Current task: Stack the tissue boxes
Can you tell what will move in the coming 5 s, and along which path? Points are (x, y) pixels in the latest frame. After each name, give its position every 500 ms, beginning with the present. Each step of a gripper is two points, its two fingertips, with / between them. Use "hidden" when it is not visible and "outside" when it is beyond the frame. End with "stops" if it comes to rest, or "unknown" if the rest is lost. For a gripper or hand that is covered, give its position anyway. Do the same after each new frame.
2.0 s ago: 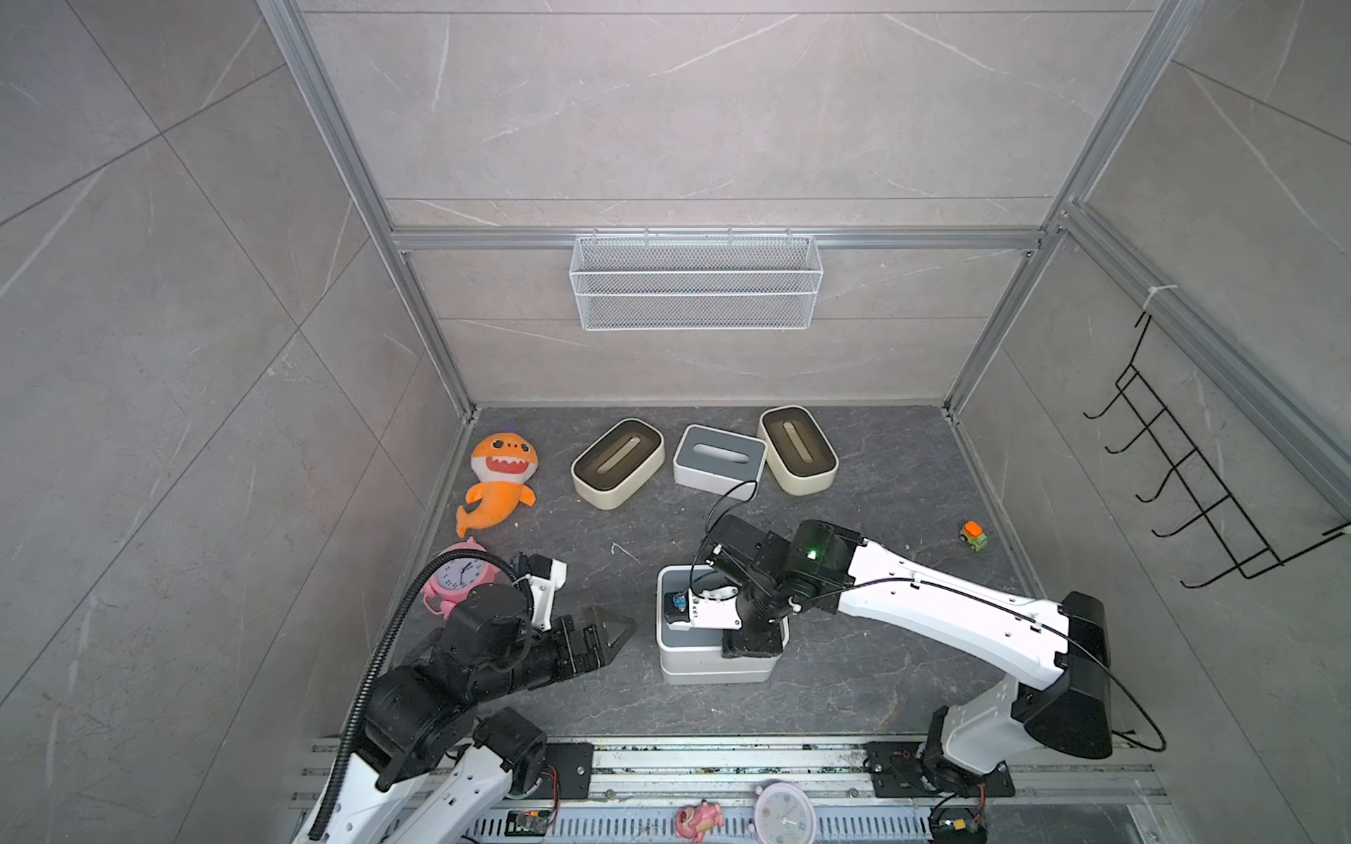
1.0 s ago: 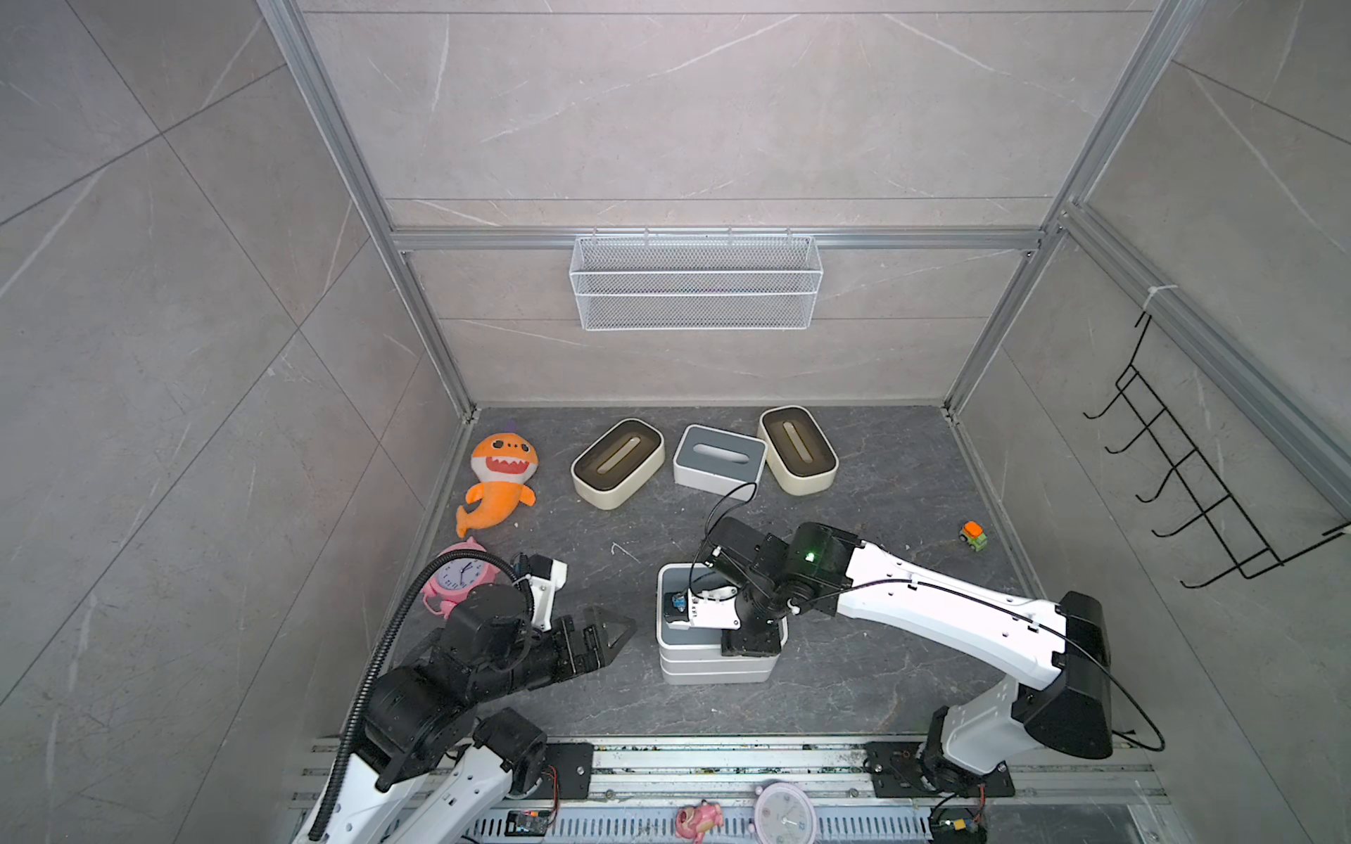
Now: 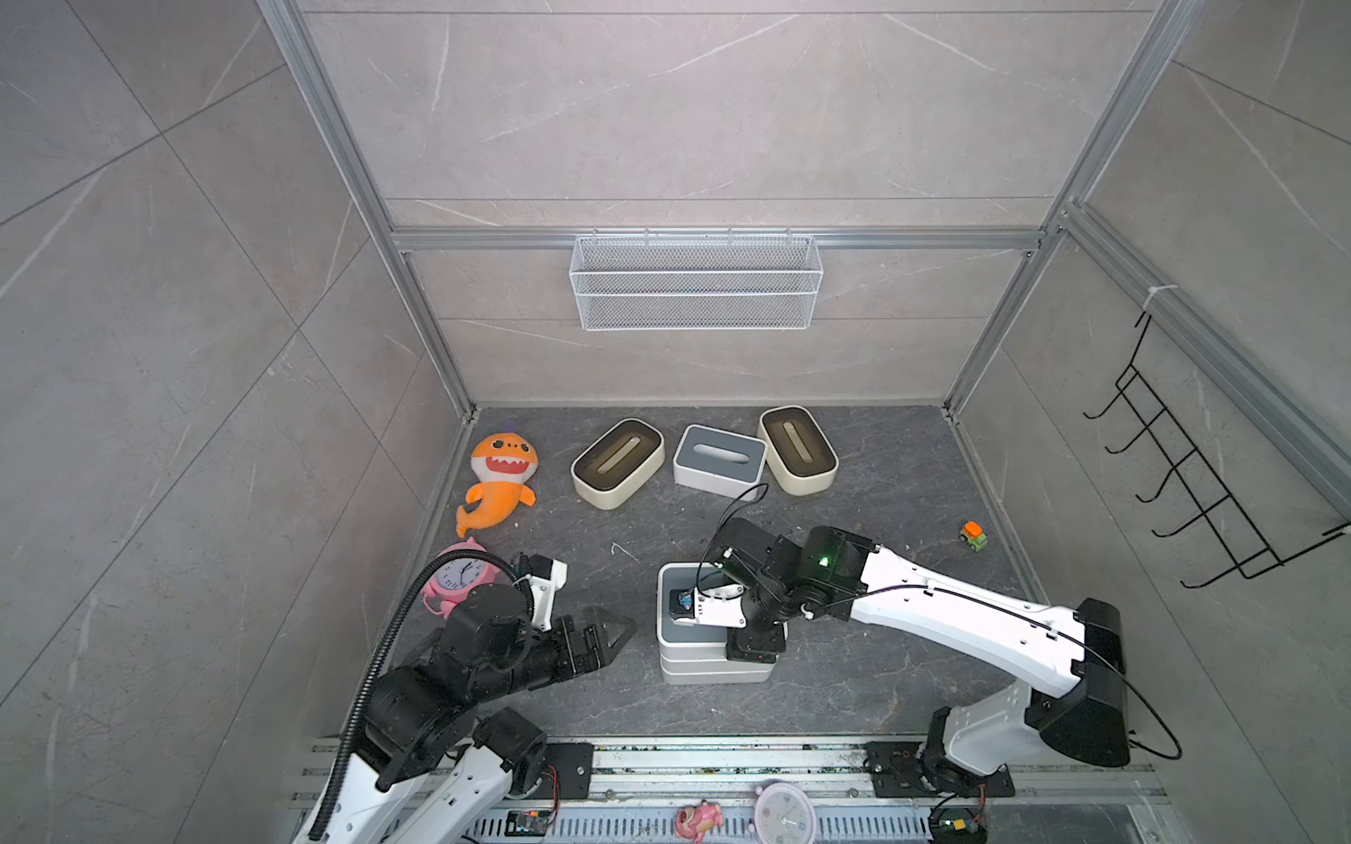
robot's left gripper: (592, 643)/(636, 625) (592, 642)/(636, 624) (594, 636)/(639, 618) (607, 609)/(654, 592) (611, 512)/(669, 505) (609, 470)/(656, 465) (617, 470)/(660, 478) (604, 459)/(648, 465) stops
robot's right gripper: (729, 655)/(727, 606) (733, 653)/(730, 603) (745, 652)/(743, 598) (744, 615)/(750, 563) (756, 489)/(791, 458) (714, 460)/(739, 431) (695, 458)/(712, 431) (703, 482)/(717, 455) stops

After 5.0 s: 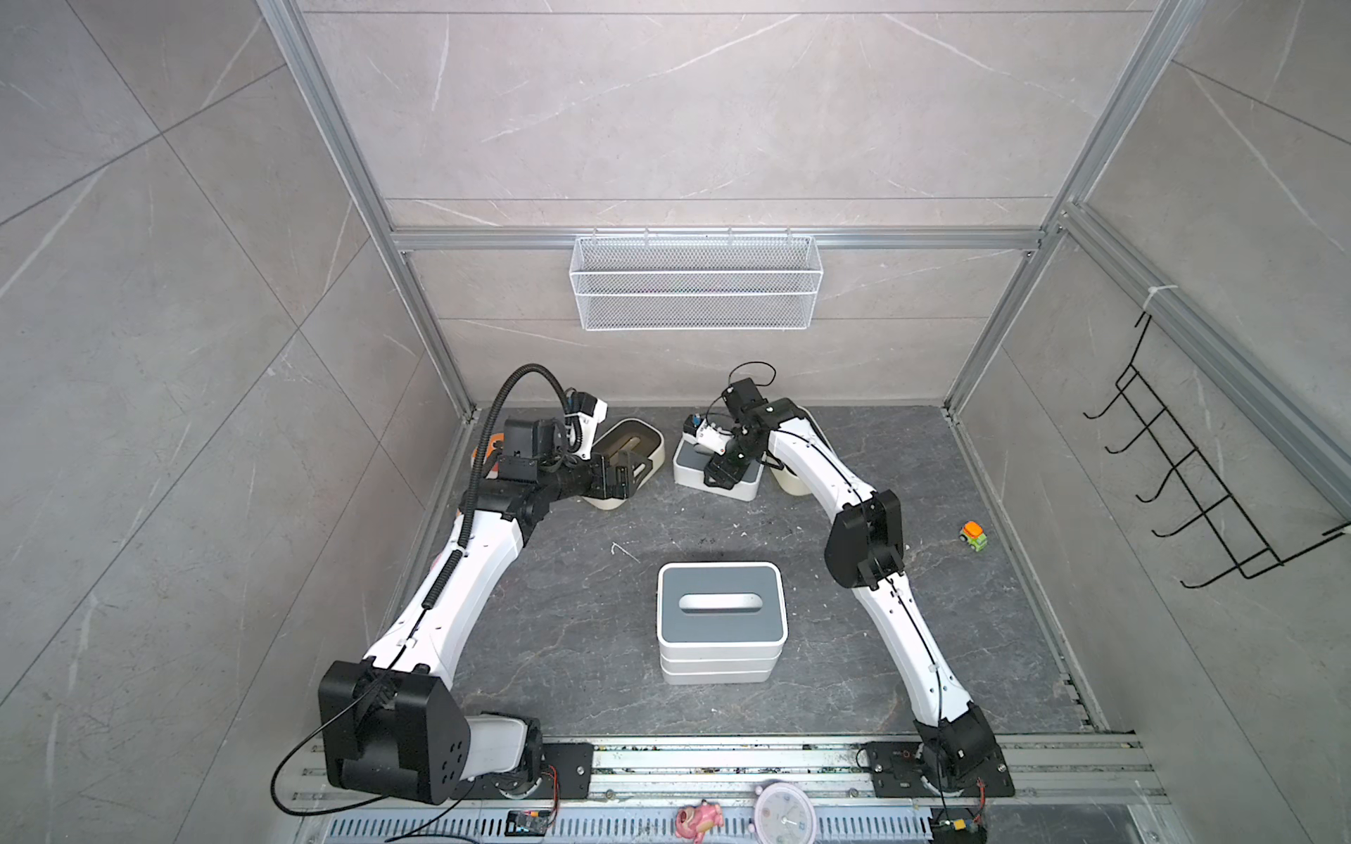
white tissue box with grey lid: (720, 462) (721, 468) (730, 449) (751, 450) (765, 478) (752, 546) (740, 580) (735, 584) (728, 589) stops
robot's left gripper: (607, 460)/(650, 465) (608, 460)/(650, 465) (614, 462)/(653, 468) (638, 473)/(664, 493) (640, 517)/(657, 570) (637, 534)/(645, 598) (635, 548)/(642, 612) (637, 571)/(641, 636) stops
robot's right gripper: (707, 483)/(720, 460) (706, 481)/(715, 466) (709, 463)/(719, 444) (742, 477)/(751, 453) (760, 510)/(768, 482) (749, 583)/(750, 552) (741, 622)/(739, 588) (736, 627)/(733, 592) (726, 634)/(724, 600) stops

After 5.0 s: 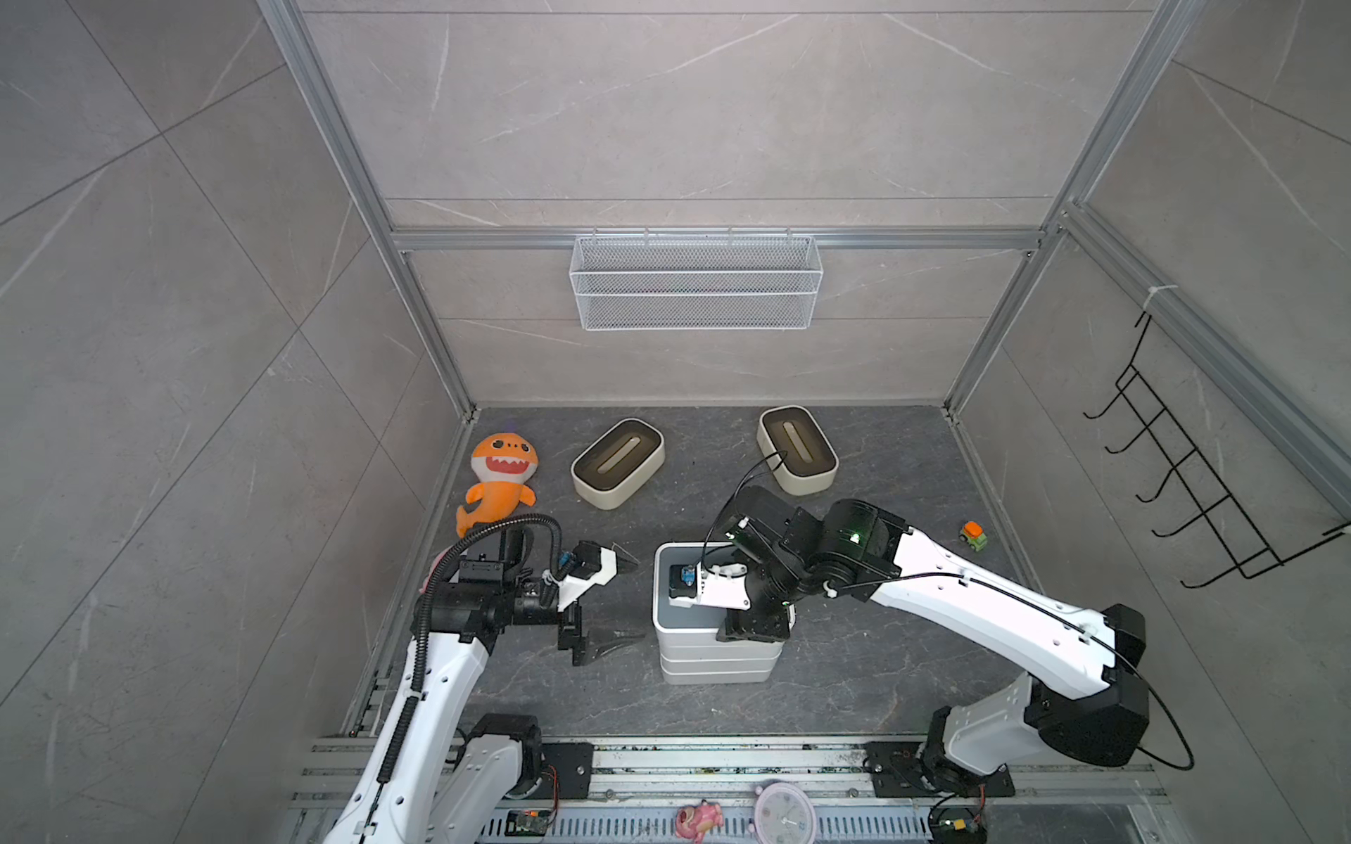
robot's right gripper: (721, 637)/(720, 602) (722, 639)/(721, 605) (720, 638)/(718, 604) (720, 638)/(718, 604) (723, 638)/(721, 599) (725, 637)/(723, 596) (726, 637)/(724, 594) (729, 637)/(727, 587) (728, 634)/(727, 582) (738, 630)/(736, 573) (774, 598)/(783, 529)

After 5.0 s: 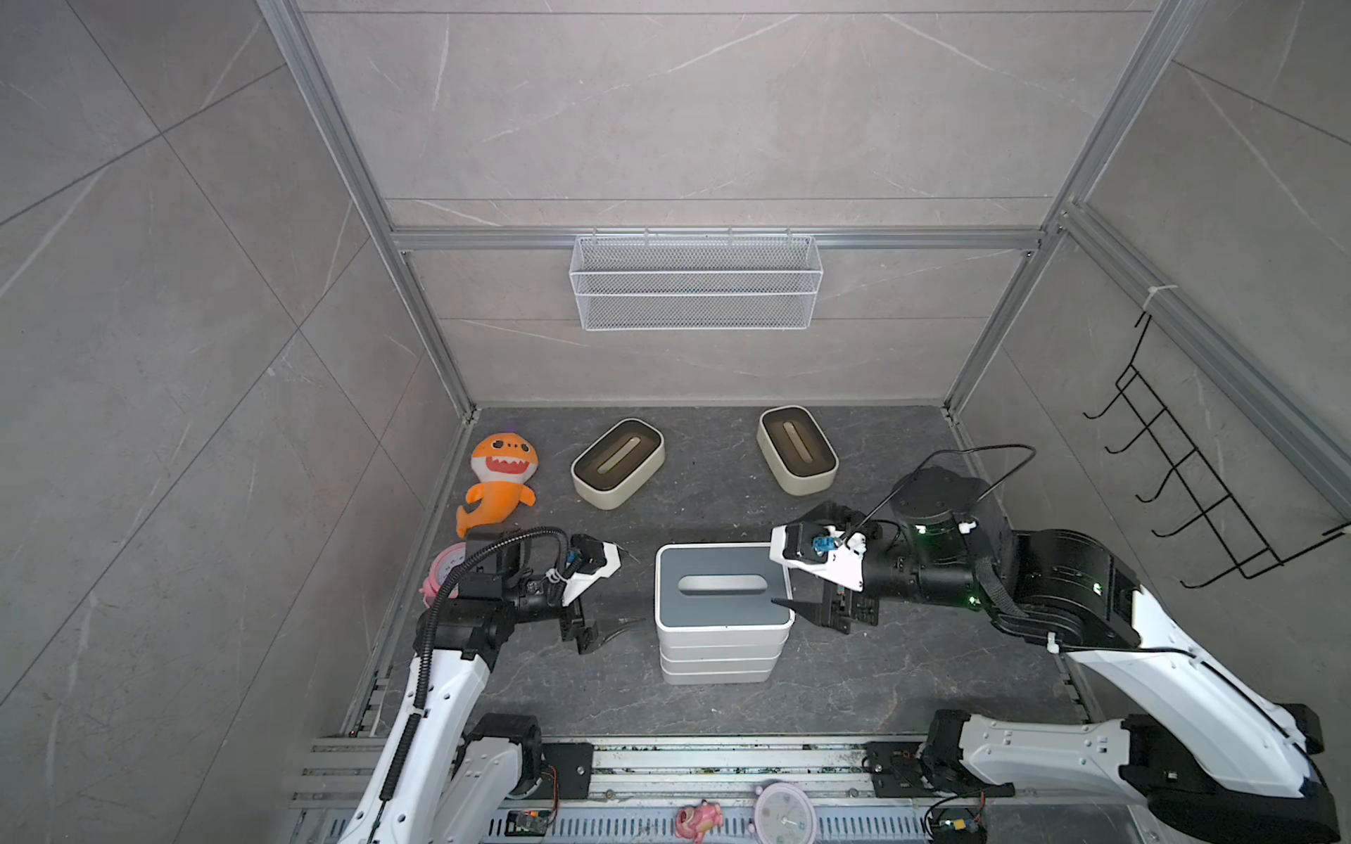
cream tissue box with brown lid: (618, 462) (618, 462) (618, 462) (618, 462) (618, 462) (618, 462) (615, 468) (604, 463) (613, 452) (662, 455) (694, 494)
robot's left gripper: (627, 556)/(641, 619) (584, 497)/(627, 541) (550, 452)/(603, 454) (603, 454)/(639, 466) (615, 450)/(644, 463) (625, 461)/(649, 472) (629, 464)/(648, 473) (614, 454)/(635, 464) (608, 444)/(632, 455) (678, 450)/(701, 468) (708, 485)/(727, 511)
robot's right gripper: (774, 598)/(783, 529) (811, 485)/(863, 444) (837, 486)/(892, 481) (819, 510)/(864, 502) (803, 498)/(837, 487) (798, 491)/(833, 483) (797, 491)/(833, 484) (800, 501)/(834, 495) (813, 509)/(847, 510) (823, 533)/(855, 532) (836, 551)/(864, 544)

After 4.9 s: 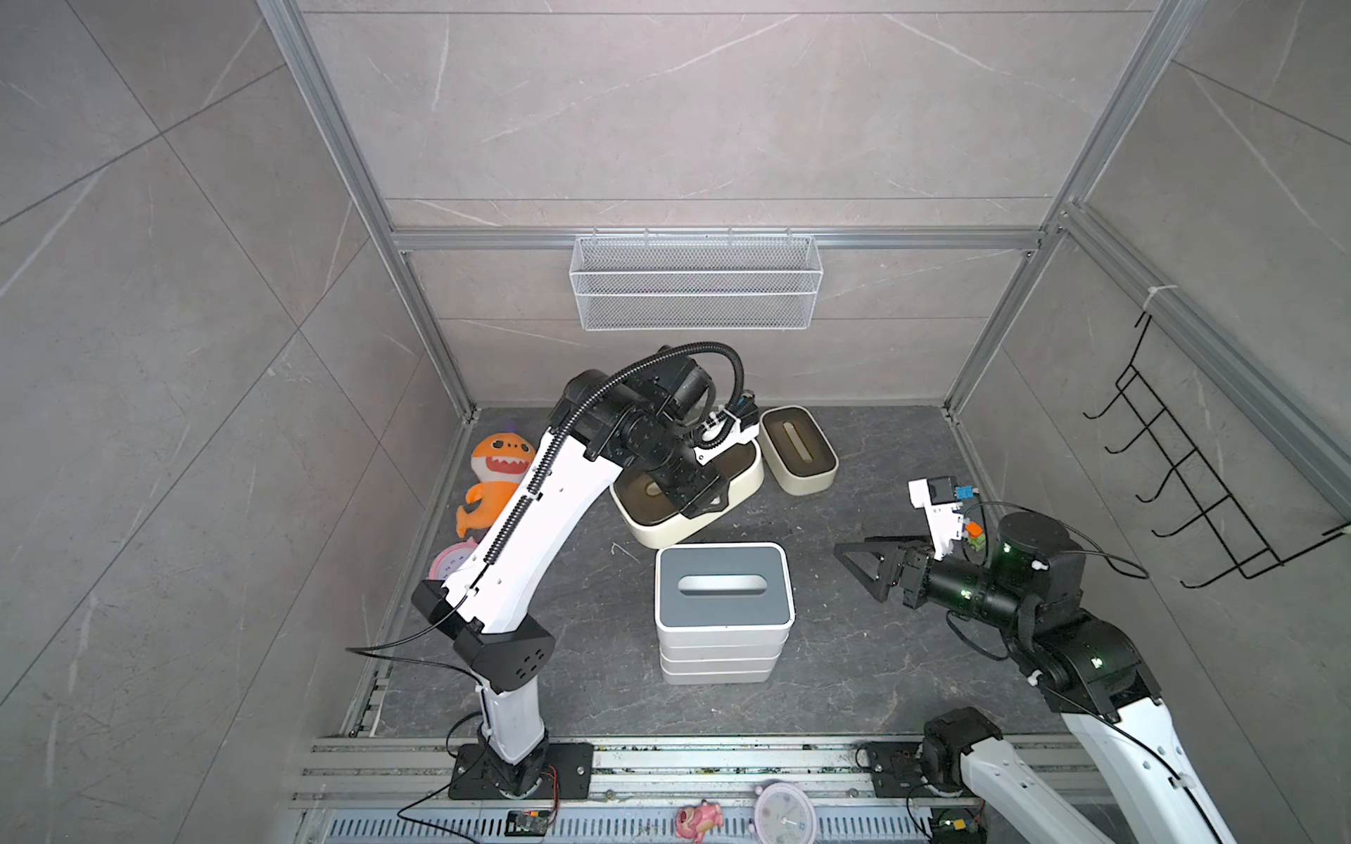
cream tissue box with brown lid: (688, 490) (727, 520) (734, 538) (739, 552) (735, 563) (729, 573) stops
robot's left gripper: (703, 482)/(723, 506) (743, 516)/(756, 548) (748, 536)/(759, 570) (756, 562)/(764, 599) (747, 573)/(754, 612) (737, 580)/(744, 619) stops
robot's right gripper: (835, 548)/(864, 542) (844, 570)/(866, 555) (849, 597)/(867, 575) (852, 604)/(869, 581) stops

